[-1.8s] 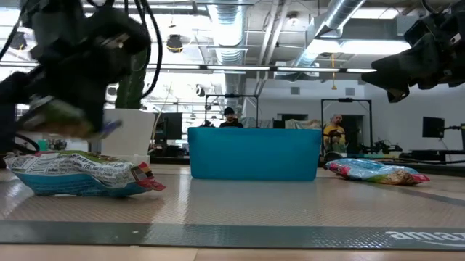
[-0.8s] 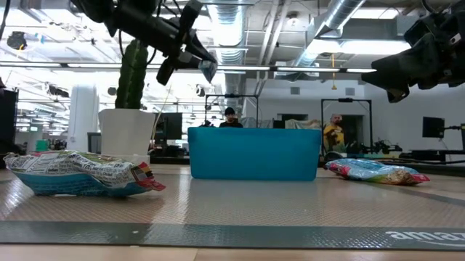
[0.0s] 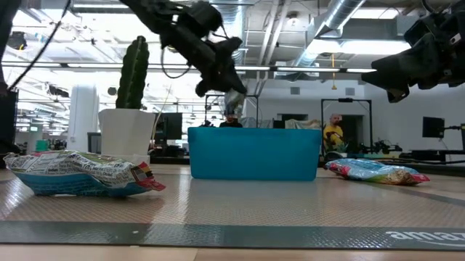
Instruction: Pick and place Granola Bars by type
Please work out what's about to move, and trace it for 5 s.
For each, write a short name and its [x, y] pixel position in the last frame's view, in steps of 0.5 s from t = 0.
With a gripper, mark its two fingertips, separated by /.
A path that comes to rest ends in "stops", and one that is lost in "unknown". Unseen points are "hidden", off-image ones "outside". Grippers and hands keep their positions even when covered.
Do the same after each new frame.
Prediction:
blue and purple snack bag: [234, 102] [237, 112] hidden hidden hidden hidden hidden hidden hidden hidden hidden
robot's left gripper: [243, 95]/[246, 92] [245, 110]/[247, 109] [239, 112]/[244, 109] [196, 96]/[202, 91] [105, 113]/[117, 107] [65, 120]/[81, 118] [61, 139]/[78, 139] [61, 165]/[91, 160] [62, 145]/[84, 144] [46, 152]/[69, 153] [45, 174]/[68, 173]

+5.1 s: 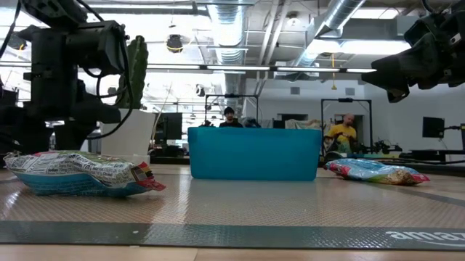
blue and pink snack bag: hidden [76, 152] [141, 93] [181, 69] [211, 56] [240, 44] [248, 100] [247, 104] hidden hidden hidden
robot's left gripper: [46, 174]/[69, 174] [59, 172]/[69, 171] [148, 108]/[154, 102] [194, 19]/[195, 9] [205, 18]/[206, 9] [249, 45]/[250, 39] [254, 104]/[254, 102] [252, 107]/[253, 106] [253, 83]/[257, 76] [208, 49]/[210, 30] [131, 35]/[118, 10]

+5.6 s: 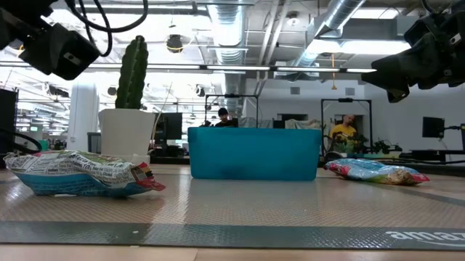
blue snack bag with white label: [84, 174] [84, 174] [84, 174] [84, 174] [84, 174] [101, 141] [130, 86] [159, 31] [168, 2] [198, 2] [241, 51]
robot's left gripper: [52, 64]/[5, 39] [55, 96]/[6, 83] [64, 121]/[1, 113] [98, 142]/[13, 142] [98, 163]/[22, 171] [82, 186]/[18, 197] [60, 190]/[33, 193] [108, 101]/[89, 94] outside outside [244, 56]/[247, 51]

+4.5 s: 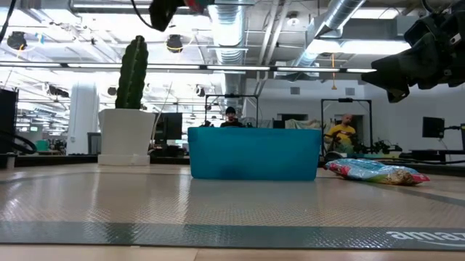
blue snack bag with white label: [198, 2] [241, 51] [246, 107] hidden hidden hidden hidden hidden hidden hidden hidden
robot's left gripper: outside [244, 56]/[247, 51] [243, 125]/[244, 123] [238, 135]/[238, 135] [238, 113]/[240, 109] [158, 108]/[154, 98] [127, 94]/[119, 82] [121, 76]/[111, 62] [123, 49]/[114, 37] [124, 54]/[115, 44] [123, 65]/[114, 55]

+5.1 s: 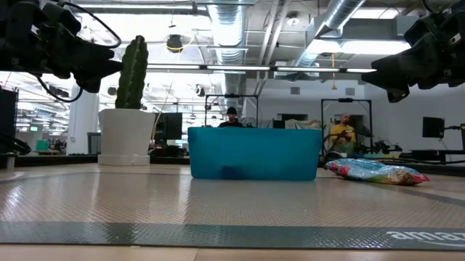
green and red snack bag: hidden hidden hidden hidden hidden hidden [354, 166] [336, 123] [312, 59] [288, 57] [268, 101]
robot's right gripper: [371, 68]/[362, 78] [371, 53]/[362, 67] [368, 28]/[362, 49] [359, 89]/[360, 97] [369, 143]/[362, 140] [372, 170]/[363, 162] [363, 166]/[361, 164] [352, 139]/[352, 139] [316, 49]/[316, 49] [297, 56]/[296, 56] [277, 100]/[276, 102]

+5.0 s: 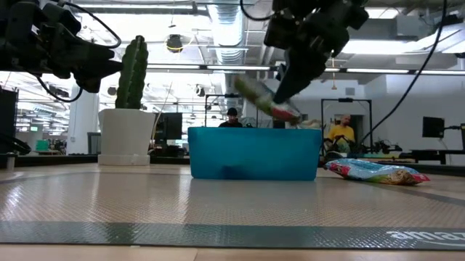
robot's right gripper: [277, 100]/[276, 102] [291, 99]/[288, 105] [338, 112]/[343, 113] [357, 140]/[364, 139] [371, 182]/[375, 178] [369, 179]/[370, 178] [344, 127]/[346, 128] [354, 129]/[358, 131] [365, 158]/[369, 158] [368, 179]/[370, 178] [367, 171]/[367, 171]

